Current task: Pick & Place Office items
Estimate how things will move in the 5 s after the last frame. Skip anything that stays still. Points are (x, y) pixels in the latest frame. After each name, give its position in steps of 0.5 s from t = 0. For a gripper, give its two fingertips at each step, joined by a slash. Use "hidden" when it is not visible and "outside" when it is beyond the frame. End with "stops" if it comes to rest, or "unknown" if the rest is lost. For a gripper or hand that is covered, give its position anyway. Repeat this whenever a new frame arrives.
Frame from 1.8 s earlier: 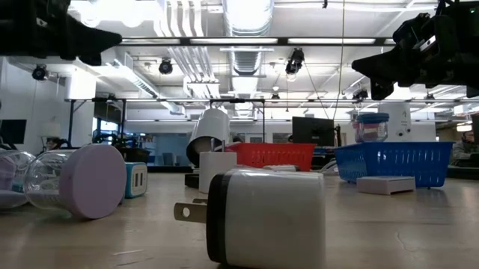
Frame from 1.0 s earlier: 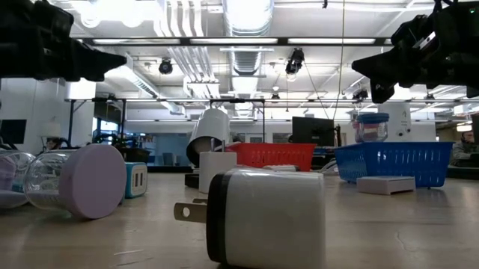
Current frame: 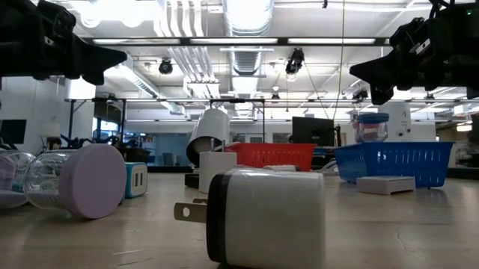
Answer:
small white USB charger: (218, 171) (218, 171) (218, 171) (218, 171) (218, 171) (218, 171) (218, 171) (217, 169) (213, 159) hidden hidden
robot's right gripper: (350, 70)/(350, 70) (349, 68)/(349, 68) (335, 45)/(335, 45) (294, 43)/(294, 43) (253, 53)/(247, 60) (222, 102)/(210, 110) (222, 151)/(209, 156) (221, 160)/(213, 162) (200, 118)/(195, 124) outside outside

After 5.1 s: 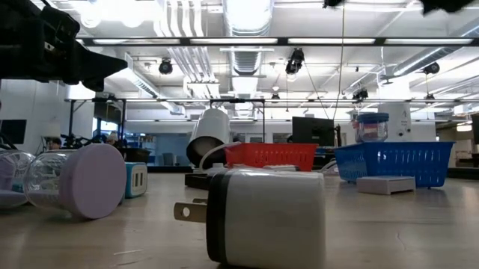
small white USB charger: hidden (353, 6) (361, 12) (369, 18) (354, 17) (322, 7) hidden hidden hidden hidden hidden
robot's left gripper: (126, 65)/(126, 65) (126, 65)/(126, 65) (127, 67)/(127, 67) (127, 66)/(127, 66) (128, 37)/(128, 37) (166, 19)/(165, 18) outside outside outside outside outside
robot's right gripper: outside outside/(353, 4) (383, 1)/(374, 9) (382, 8)/(374, 16) (363, 6)/(357, 14) (324, 5)/(319, 13) outside outside outside outside outside

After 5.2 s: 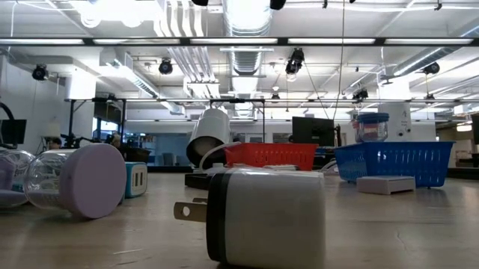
small white USB charger: hidden hidden hidden hidden hidden hidden hidden (116, 67) (117, 91) (119, 118) hidden
robot's left gripper: outside outside outside outside outside outside (122, 27)/(115, 19) (125, 70)/(120, 63) (125, 94)/(124, 89) (122, 123)/(122, 122) (112, 152)/(113, 153)
robot's right gripper: outside outside outside outside outside outside/(337, 0) (360, 24)/(360, 24) (362, 33)/(362, 33) (361, 31)/(361, 31) (361, 30)/(361, 30) (361, 21)/(361, 21)

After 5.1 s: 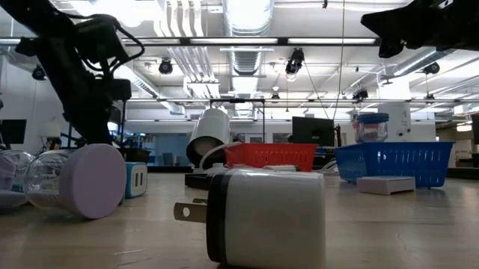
robot's left gripper: (110, 156)/(112, 157) (109, 159)/(111, 162) (147, 98)/(147, 90) (157, 48)/(156, 43) (134, 48)/(134, 48) (126, 71)/(126, 71) (127, 77)/(127, 77) (124, 66)/(124, 66) (124, 64)/(124, 64) (118, 52)/(118, 52) (118, 52)/(118, 52)
robot's right gripper: (362, 20)/(362, 20) (362, 20)/(362, 20) (362, 20)/(362, 20) (362, 19)/(362, 19) (362, 16)/(362, 16) (362, 17)/(362, 17) (360, 29)/(360, 29) (365, 39)/(365, 39) (359, 56)/(359, 56) (358, 40)/(358, 40) (399, 14)/(399, 14)

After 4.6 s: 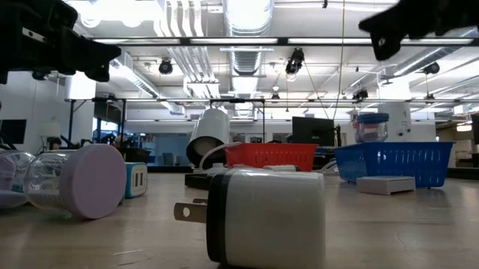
hourglass with purple caps: (54, 181) (54, 181) (54, 181) (54, 181) (54, 181) (54, 181) (54, 181) (53, 181) (51, 180) (66, 130) (103, 23)
robot's left gripper: (118, 52)/(118, 52) (118, 52)/(118, 52) (119, 52)/(118, 52) (97, 9)/(97, 9) (128, 11)/(128, 11) (94, 50)/(93, 49) (66, 85)/(31, 56) (35, 152)/outside (21, 196)/outside outside (122, 35)/(87, 14)
robot's right gripper: (360, 26)/(360, 26) (408, 12)/(408, 12) outside (365, 11)/(365, 11) (358, 27)/(358, 27) (356, 29)/(356, 29) (356, 25)/(356, 25) (356, 27)/(356, 27) stops

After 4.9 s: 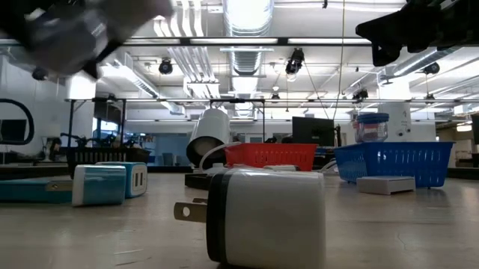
hourglass with purple caps: (97, 27) (125, 8) (135, 13) (133, 35) (135, 40) (149, 5) (185, 0) (220, 11) (227, 18) stops
robot's left gripper: (90, 69)/(39, 47) outside (142, 47)/(134, 33) (137, 63)/(127, 49) (133, 67)/(123, 55) (143, 34)/(131, 20) (177, 21)/(159, 2) (203, 38)/(190, 21) (211, 45)/(200, 29) (211, 47)/(200, 32) (210, 48)/(200, 33)
robot's right gripper: (357, 30)/(357, 30) (356, 29)/(356, 29) (356, 21)/(356, 21) (355, 10)/(355, 10) (341, 22)/(340, 23) (315, 20)/(309, 20) (288, 15)/(278, 12) outside (262, 0)/outside (246, 15)/(241, 8) (249, 14)/(246, 10)

